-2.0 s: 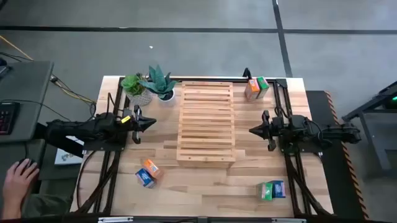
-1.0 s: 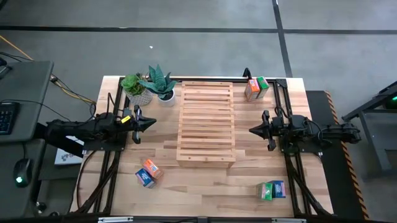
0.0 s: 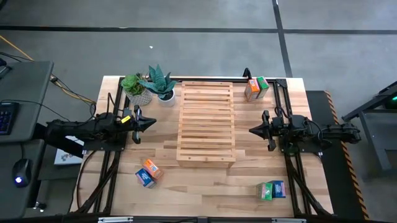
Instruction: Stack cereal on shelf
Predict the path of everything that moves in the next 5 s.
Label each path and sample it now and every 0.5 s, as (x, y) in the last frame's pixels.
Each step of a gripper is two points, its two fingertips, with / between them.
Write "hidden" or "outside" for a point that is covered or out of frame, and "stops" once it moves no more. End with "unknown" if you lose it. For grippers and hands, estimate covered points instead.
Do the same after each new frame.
robot's right gripper: (249, 131)/(249, 130) (249, 130)/(249, 130) (249, 130)/(249, 130) (249, 130)/(249, 130) (249, 130)/(249, 130) (264, 106)/(264, 106) (258, 87)/(258, 87) (252, 84)/(261, 81) (249, 85)/(260, 83) (248, 87)/(259, 85) (247, 91)/(257, 89)

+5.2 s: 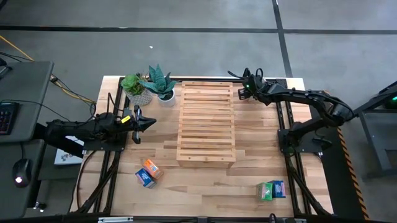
orange cereal box: (252, 90) (249, 87) (236, 81) (228, 89) stops
robot's right gripper: (248, 90)/(256, 88) (248, 84)/(252, 84) (236, 81)/(241, 78) (226, 90)/(231, 87) (226, 86)/(230, 83) (226, 85)/(231, 82) (223, 86)/(231, 81) (224, 87)/(232, 82) (234, 90)/(242, 84) (243, 92)/(248, 89) (235, 87)/(235, 87)

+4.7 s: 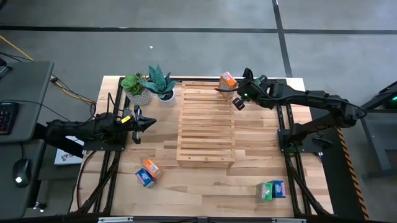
robot's left gripper: (156, 121)/(156, 121) (156, 121)/(156, 121) (156, 121)/(156, 121) (156, 121)/(156, 121) (157, 121)/(157, 121) (156, 117)/(156, 117) (150, 118)/(150, 120) (163, 127)/(159, 138) (162, 153)/(159, 163) (160, 163)/(156, 174) (158, 167)/(153, 177)
robot's right gripper: (242, 89)/(243, 89) (234, 89)/(234, 89) (232, 93)/(232, 93) (242, 101)/(242, 101) (243, 115)/(243, 115) (243, 112)/(243, 112) (243, 112)/(243, 112) (241, 112)/(241, 112) stops

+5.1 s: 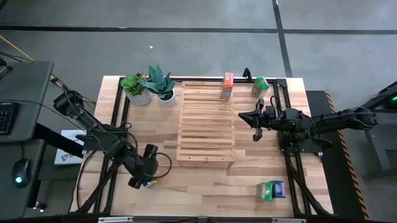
orange cereal box: (153, 169) (153, 169) (160, 150) (167, 131) (174, 111) (201, 88) (209, 86) stops
robot's left gripper: (157, 166)/(153, 176) (154, 163)/(150, 173) (155, 161)/(151, 171) (152, 161)/(151, 166) (170, 107)/(171, 114) (199, 80)/(201, 85) (206, 82)/(208, 87) (205, 79)/(208, 85) (208, 77)/(211, 84) stops

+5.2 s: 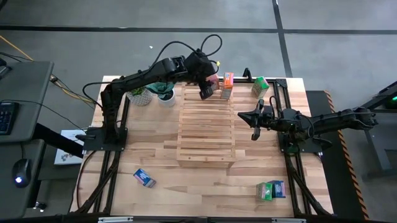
robot's left gripper: (210, 76)/(212, 82) (209, 76)/(213, 83) (209, 74)/(213, 84) (201, 66)/(206, 75) (193, 80)/(193, 81) (200, 80)/(200, 80) (205, 89)/(205, 89) (207, 89)/(207, 89) (204, 84)/(204, 84) stops
robot's right gripper: (238, 114)/(238, 114) (238, 114)/(238, 114) (238, 114)/(238, 114) (238, 113)/(238, 113) (238, 113)/(238, 113) (239, 110)/(239, 110) (239, 110)/(239, 110) (239, 110)/(239, 110) (244, 94)/(244, 94) (235, 89)/(235, 89) (231, 85)/(231, 85)

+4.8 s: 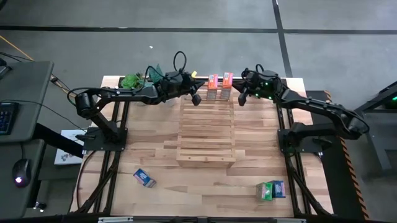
green cereal box: hidden hidden hidden (261, 87) (261, 87) (261, 87) (261, 87) (262, 89) (261, 100) (240, 123) (229, 104)
robot's left gripper: (204, 83)/(204, 83) (205, 83)/(205, 83) (206, 85)/(206, 85) (192, 82)/(192, 82) (173, 103)/(173, 103) stops
robot's right gripper: (232, 85)/(232, 85) (230, 87)/(230, 87) (229, 91)/(229, 91) (239, 92)/(239, 92) (254, 83)/(257, 82) (255, 83)/(266, 80) (254, 87)/(265, 84) (258, 85)/(263, 83) (265, 101)/(269, 99) (239, 120)/(241, 116) (227, 104)/(231, 100)

